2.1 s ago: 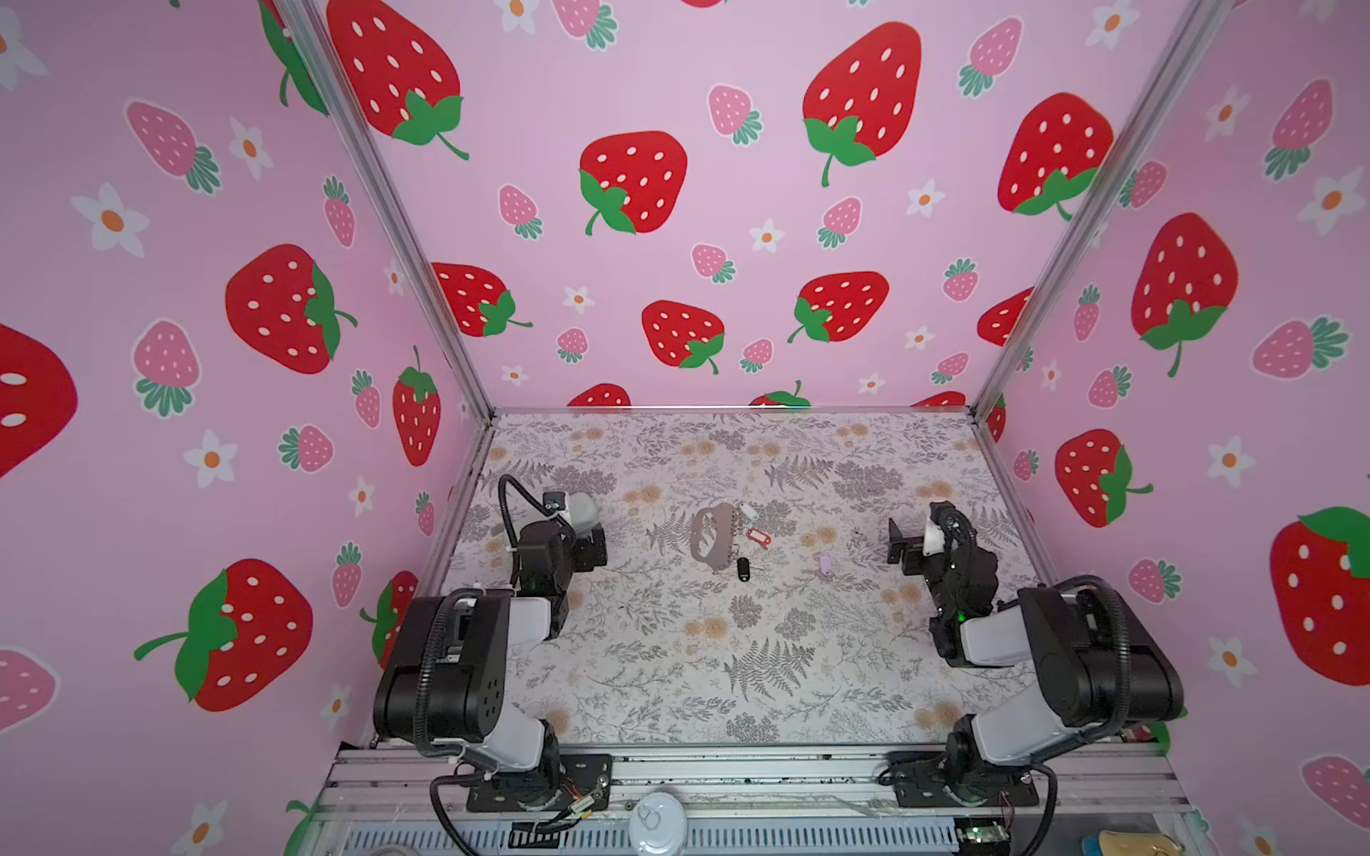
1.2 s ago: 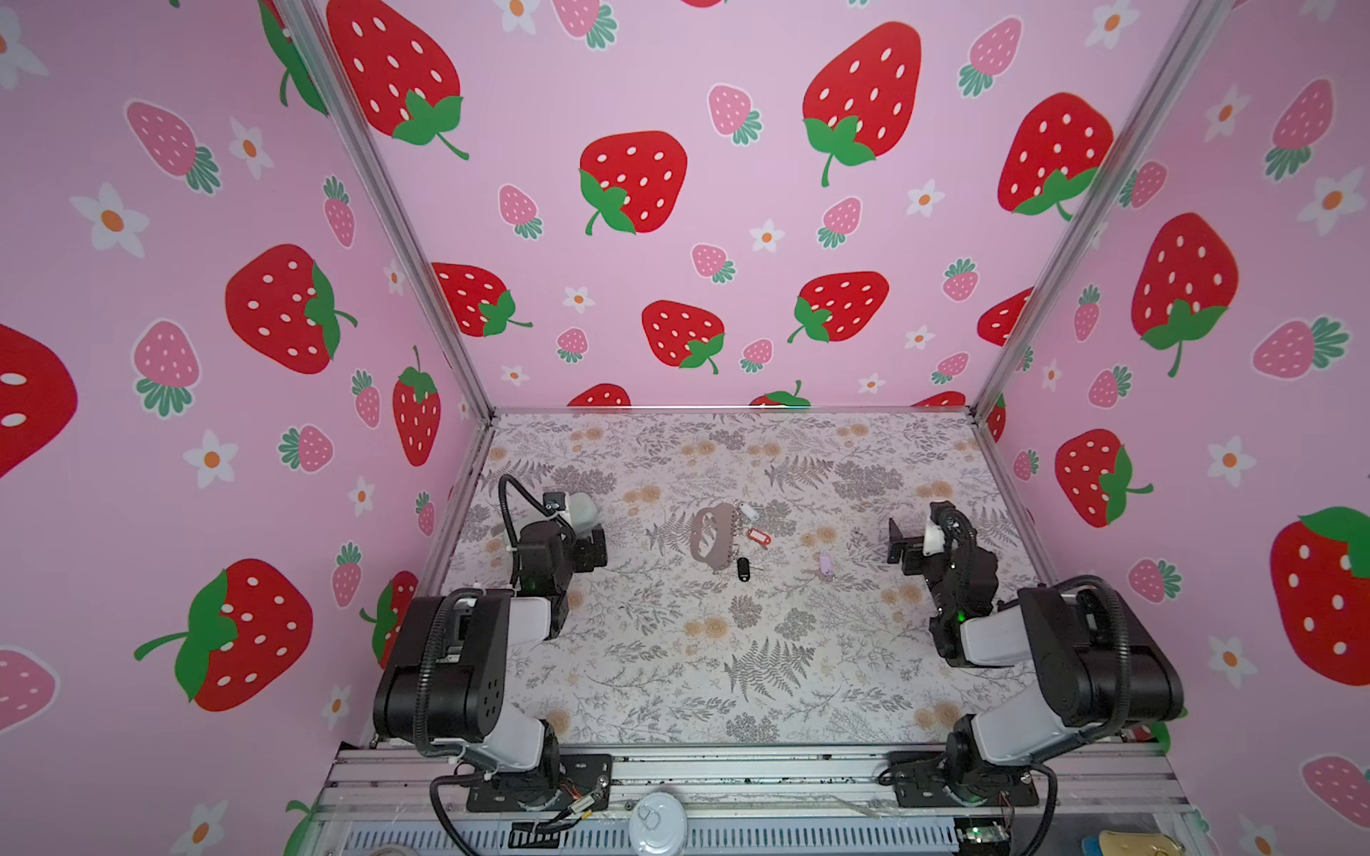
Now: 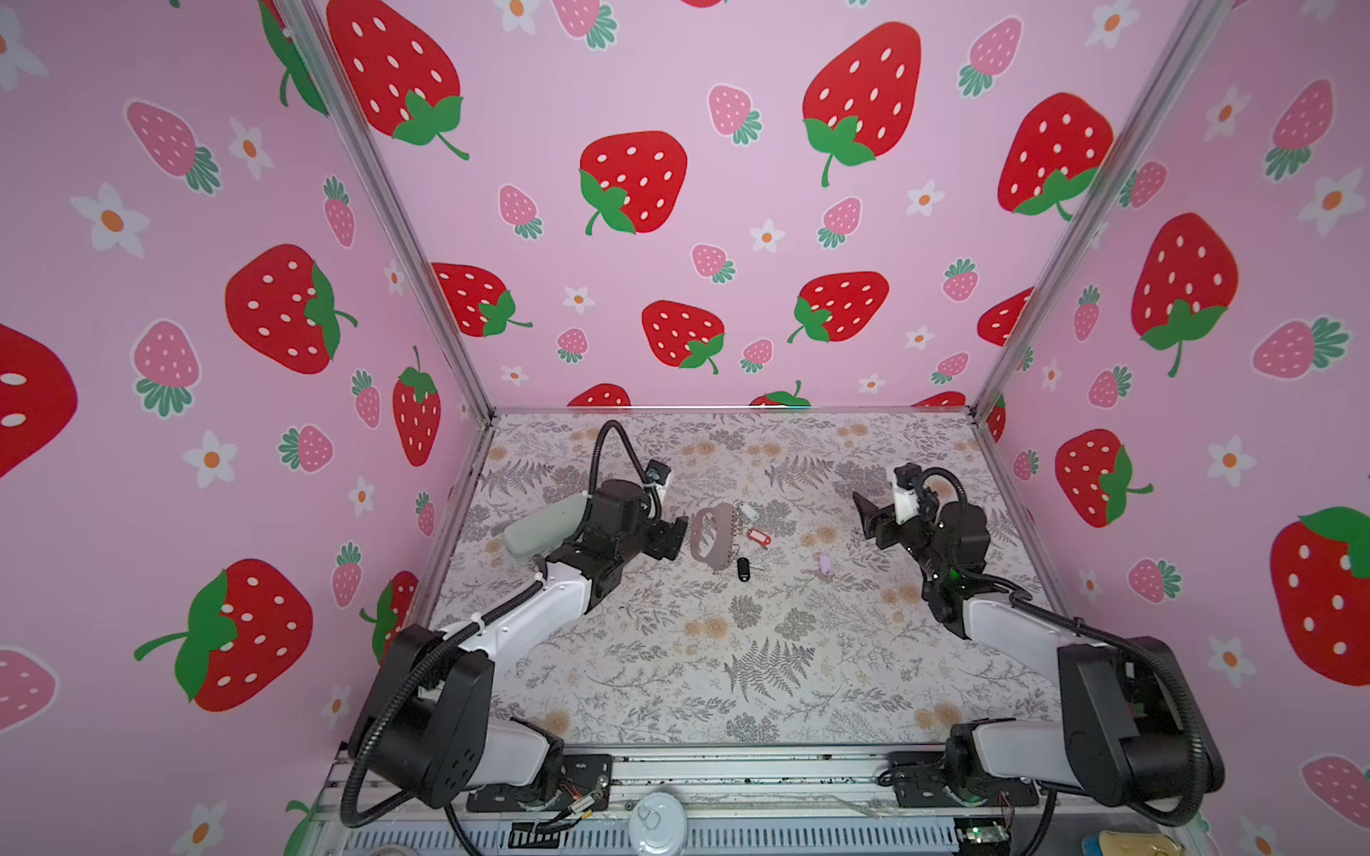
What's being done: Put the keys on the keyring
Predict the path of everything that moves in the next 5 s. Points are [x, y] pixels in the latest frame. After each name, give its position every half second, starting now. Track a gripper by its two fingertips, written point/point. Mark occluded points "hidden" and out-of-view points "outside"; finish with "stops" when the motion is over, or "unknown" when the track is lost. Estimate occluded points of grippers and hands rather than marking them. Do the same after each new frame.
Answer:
metal keyring holder plate: [713, 535] [713, 535] hidden hidden hidden hidden hidden hidden [733, 540] [754, 533] [762, 516]
key with black tag: [743, 567] [743, 567] [743, 567] [743, 567] [743, 567] [743, 567] [743, 567] [742, 565] [753, 559] [773, 549] [772, 541]
key with pale mint tag: [749, 514] [749, 514] [749, 514] [749, 514] [749, 514] [749, 514] [749, 514] [749, 514] [753, 531] [761, 553] [767, 555]
robot's left gripper: [641, 500]/[682, 519] [693, 541]/[713, 563] [707, 563]/[721, 578] [709, 560]/[720, 570] [709, 559]/[722, 573] [705, 560]/[717, 571] [708, 565]/[713, 570] [714, 558]/[715, 559] [732, 538]/[732, 538] [760, 513]/[760, 514] [774, 498]/[774, 498]
robot's right gripper: [854, 492]/[887, 480] [812, 512]/[830, 496] [807, 518]/[824, 500] [808, 519]/[824, 502] [808, 519]/[824, 502] [808, 519]/[823, 502] [808, 519]/[823, 502] [808, 519]/[822, 503] [802, 515]/[815, 498] [789, 504]/[797, 482] [788, 505]/[791, 486]

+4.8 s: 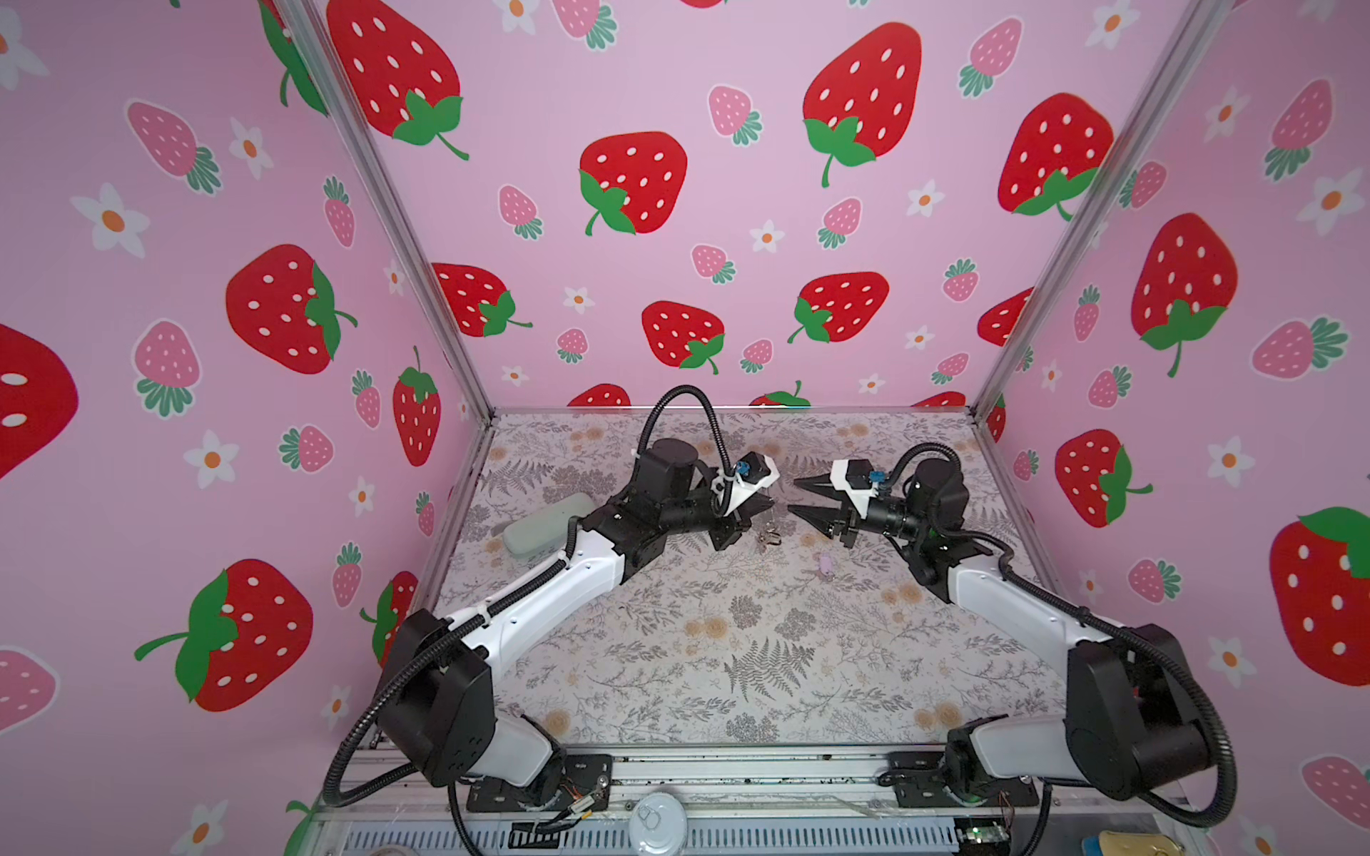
robot's left gripper: [771, 502]/[771, 503] [775, 494]/[775, 494] [773, 496]/[774, 496] [777, 504]/[777, 504] [777, 504]/[777, 504] [779, 503]/[779, 504] [779, 502]/[779, 503] [781, 502]/[781, 503] [775, 477]/[781, 508] [758, 476]/[766, 503] [765, 485]/[771, 507]

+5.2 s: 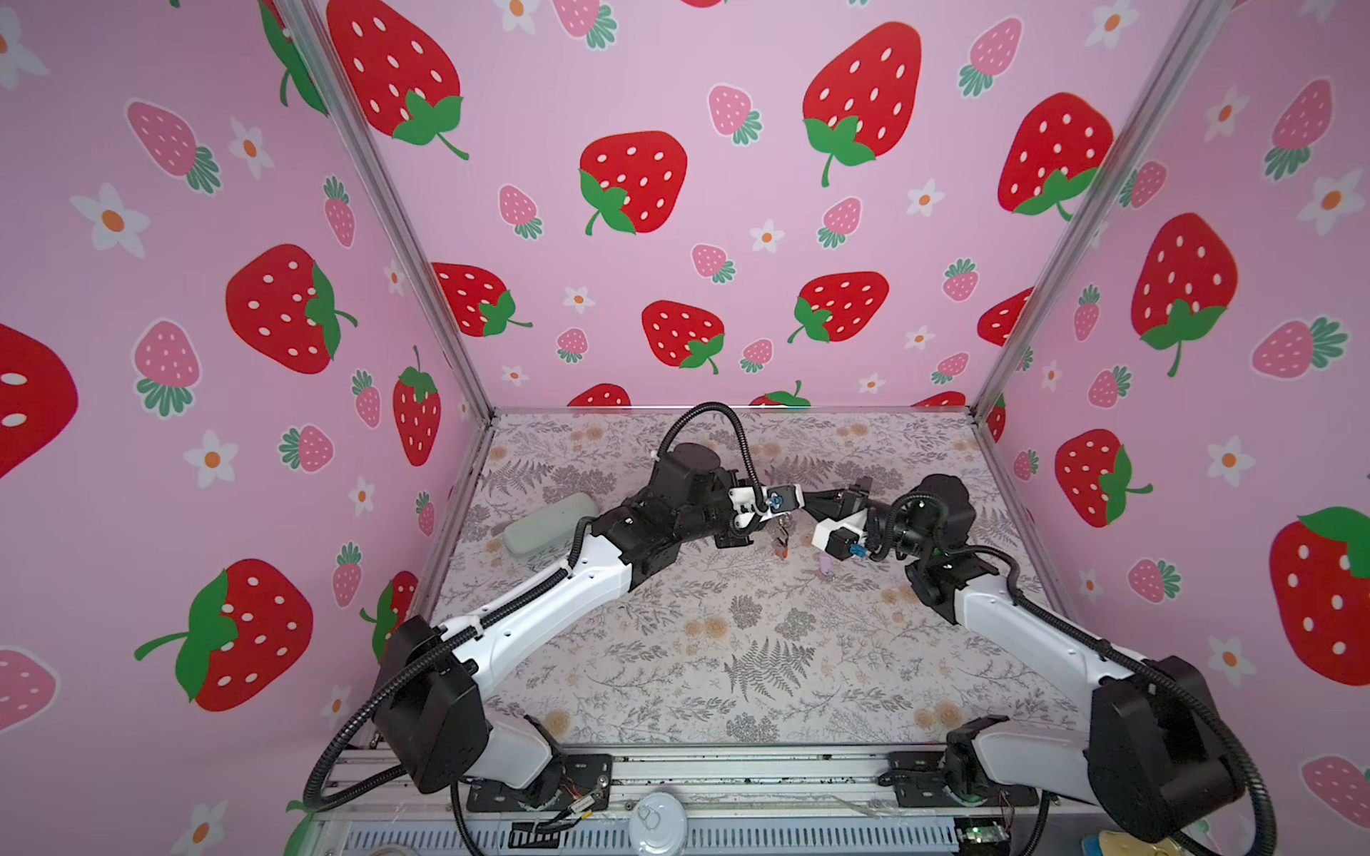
robot's left gripper: [771, 489]/[775, 506] [775, 490]/[777, 502] [784, 494]/[786, 505] [787, 498]/[787, 503] [786, 499]/[786, 500] [789, 481]/[789, 481] [795, 473]/[795, 473] [798, 474]/[798, 474] [797, 475]/[797, 475] [797, 479]/[797, 479] [794, 484]/[795, 487]
robot's right gripper: [790, 496]/[790, 496] [789, 498]/[789, 498] [787, 499]/[787, 499] [787, 497]/[787, 497] [786, 501]/[787, 494] [792, 492]/[796, 477] [797, 483]/[801, 470] [798, 481]/[799, 476] [800, 483]/[801, 478] [796, 485]/[796, 478] [794, 488]/[794, 488]

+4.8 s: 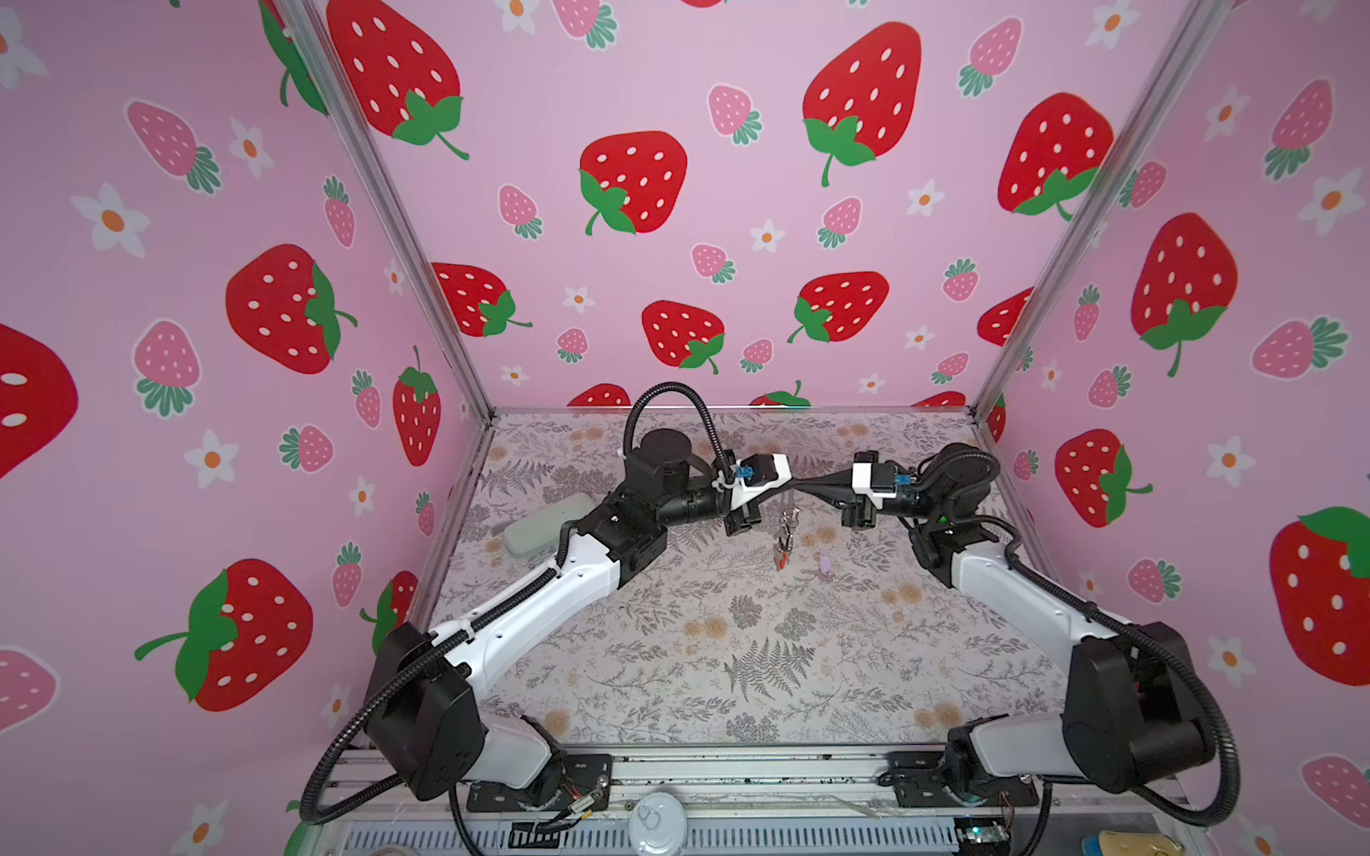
robot's left gripper: [796, 481]/[796, 481] [784, 468]/[788, 487] [785, 482]/[786, 499] [790, 486]/[791, 498] [790, 490]/[790, 490] [793, 477]/[793, 477] [807, 468]/[807, 468] [809, 470]/[809, 470] [810, 469]/[810, 469] [809, 469]/[809, 469] [800, 451]/[803, 467]

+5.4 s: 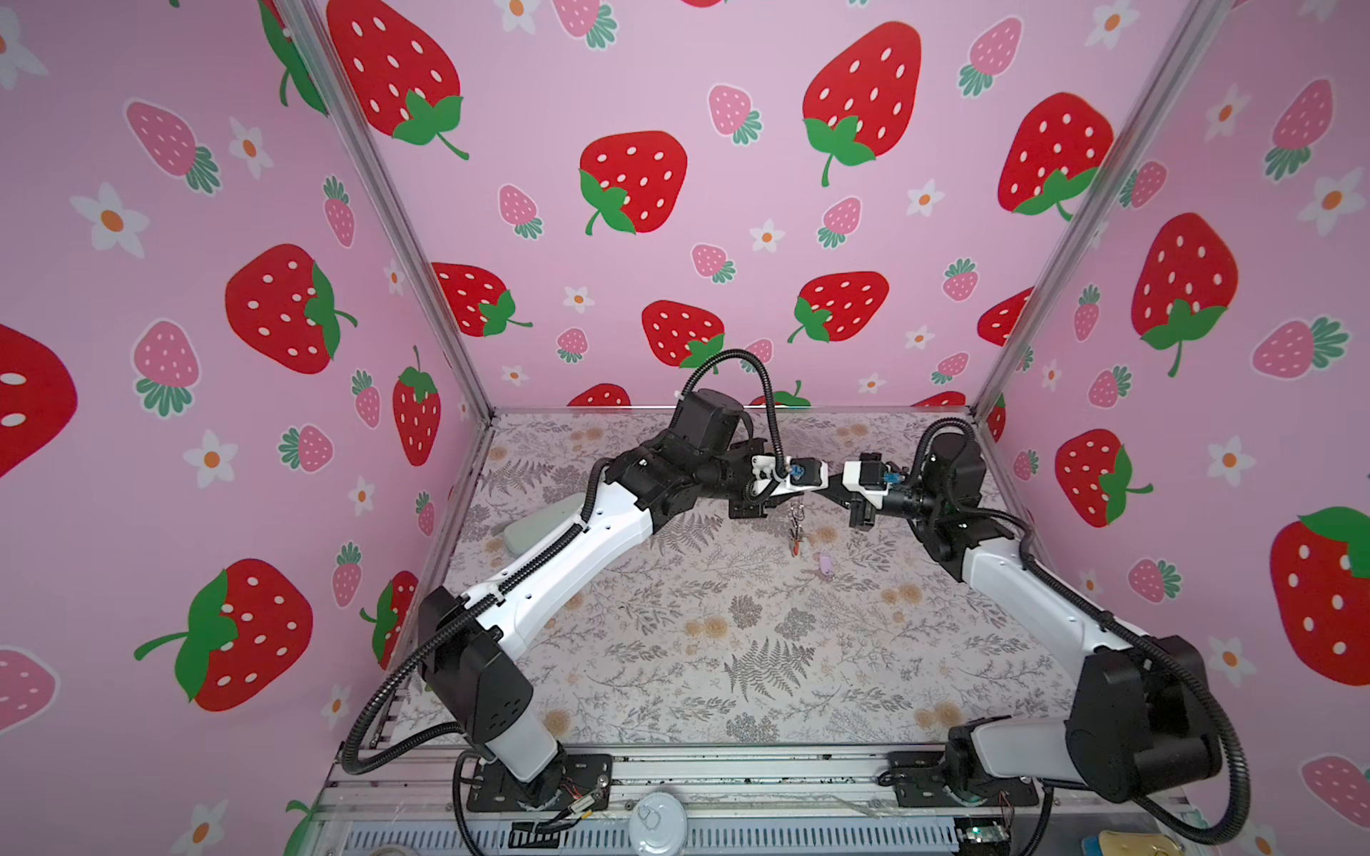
robot's left gripper: [801, 478]/[801, 492] [802, 484]/[801, 492] [801, 481]/[800, 491] [800, 484]/[800, 489] [803, 481]/[803, 481] [808, 460]/[808, 460] [810, 459]/[810, 459] [810, 449]/[810, 449] [811, 454]/[811, 454] stops
robot's right gripper: [802, 483]/[802, 483] [801, 485]/[801, 485] [800, 486]/[800, 486] [800, 486]/[800, 486] [800, 490]/[801, 480] [809, 481]/[811, 469] [815, 471]/[817, 464] stops

